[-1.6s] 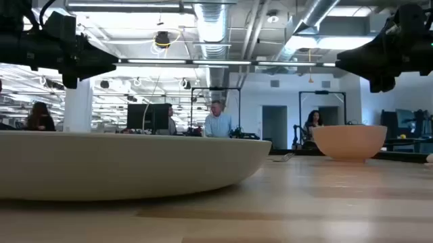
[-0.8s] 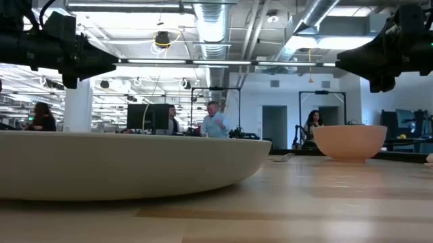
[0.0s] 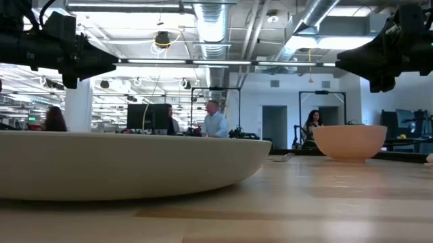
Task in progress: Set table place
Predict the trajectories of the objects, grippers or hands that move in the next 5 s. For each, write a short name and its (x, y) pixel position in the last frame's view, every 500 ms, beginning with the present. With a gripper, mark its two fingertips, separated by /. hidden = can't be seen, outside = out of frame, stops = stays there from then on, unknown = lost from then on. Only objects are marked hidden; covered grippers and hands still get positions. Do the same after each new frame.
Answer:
robot's left gripper: (116, 68)/(118, 62) (116, 68)/(118, 62) (117, 68)/(118, 62) (117, 69)/(118, 61) (118, 57)/(117, 48) (118, 49)/(115, 37) (135, 71)/(133, 59) (159, 84)/(162, 70) (159, 114)/(155, 104) (146, 148)/(141, 140) (136, 154)/(132, 149)

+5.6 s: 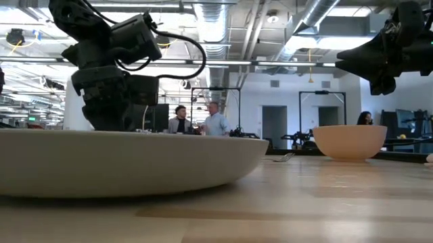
large cream plate: (101, 163) (110, 146) (169, 95) (239, 89) (266, 159) (273, 174) (274, 176) stops
robot's left gripper: (124, 167)/(122, 162) (132, 157)/(132, 156) (190, 94)/(190, 94) (220, 128)/(220, 128) (216, 150)/(216, 150) (222, 159)/(223, 158) (218, 159)/(220, 156) (212, 160)/(218, 152) (203, 100)/(207, 92) (217, 21)/(219, 11) (182, 26)/(184, 15)
robot's right gripper: (340, 64)/(339, 72) (340, 64)/(339, 72) (340, 64)/(339, 72) (340, 64)/(339, 72) (340, 64)/(339, 71) (340, 64)/(338, 72) (340, 64)/(338, 72) (340, 65)/(338, 72) (341, 56)/(339, 65) (354, 21)/(354, 32) (389, 43)/(399, 48)

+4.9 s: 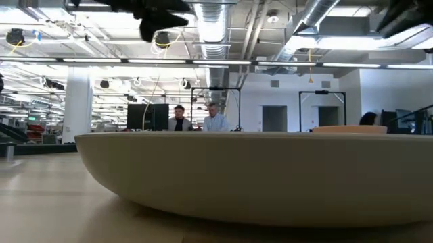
peach ribbed bowl: (350, 142) (350, 142) (350, 142) (350, 142) (350, 142) (350, 142) (350, 142) (349, 142) (337, 121) (314, 67) (292, 44)
robot's left gripper: (187, 23)/(188, 11) (179, 33)/(181, 23) (177, 37)/(180, 27) (176, 41)/(178, 32) (174, 46)/(176, 37) (174, 46)/(176, 37) (174, 46)/(176, 37) (174, 46)/(176, 37) (173, 47)/(175, 38) (172, 50)/(174, 42) (168, 56)/(170, 49)
robot's right gripper: (384, 38)/(392, 45) (383, 39)/(392, 43) (373, 51)/(389, 58) (369, 104)/(391, 107) (369, 130)/(391, 133) (368, 141)/(390, 143) (368, 148)/(390, 149) (374, 150)/(378, 150) (359, 139)/(360, 139) (327, 84)/(328, 85) (282, 75)/(282, 76)

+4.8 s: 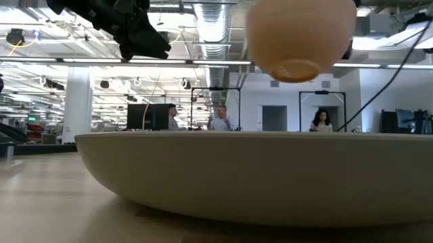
peach ribbed bowl: (301, 34) (278, 59) (255, 85) (260, 109) (262, 115) stops
robot's left gripper: (168, 56)/(170, 49) (164, 62)/(166, 55) (162, 66)/(163, 60) (160, 68)/(161, 62) (160, 68)/(161, 62) (160, 68)/(161, 62) (159, 69)/(162, 61) (158, 70)/(163, 60) (154, 74)/(160, 64) stops
robot's right gripper: (303, 74)/(304, 75) (279, 102)/(280, 104) (274, 131)/(275, 131) (279, 143)/(283, 144) (280, 142)/(286, 145) (264, 80)/(276, 95) (265, 41)/(271, 55) (284, 53)/(289, 61) (298, 79)/(304, 82) (294, 118)/(300, 121) (289, 125)/(295, 127)

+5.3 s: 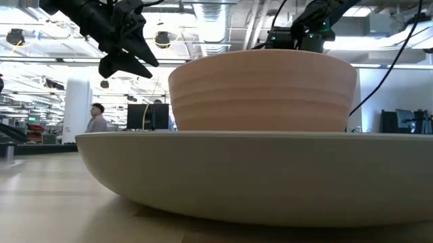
robot's right gripper: (287, 124)/(297, 127) (278, 120)/(290, 125) (284, 141)/(296, 148) (285, 149)/(297, 158) (284, 149)/(296, 158) (284, 149)/(296, 159) (283, 156)/(296, 164) (277, 155)/(290, 164) (274, 157)/(287, 166) stops

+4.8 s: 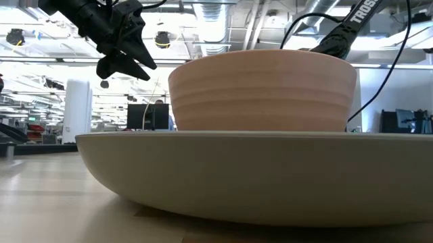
silver fork: hidden hidden hidden hidden hidden hidden hidden hidden (402, 40) (407, 91) hidden
robot's left gripper: (150, 79)/(156, 69) (150, 79)/(156, 69) (150, 79)/(155, 69) (150, 79)/(155, 69) (150, 79)/(156, 69) (150, 79)/(155, 69) (150, 79)/(155, 69) (150, 79)/(155, 69) (150, 79)/(155, 70) (144, 84)/(150, 76) (143, 85)/(148, 77)
robot's right gripper: (274, 157)/(287, 166) (274, 157)/(287, 166) (274, 157)/(286, 166) (279, 161)/(283, 164) (276, 157)/(276, 157) (265, 87)/(265, 87) (317, 37)/(317, 37) (383, 26)/(383, 26) (416, 47)/(416, 47) (407, 105)/(407, 105) (397, 150)/(397, 150)

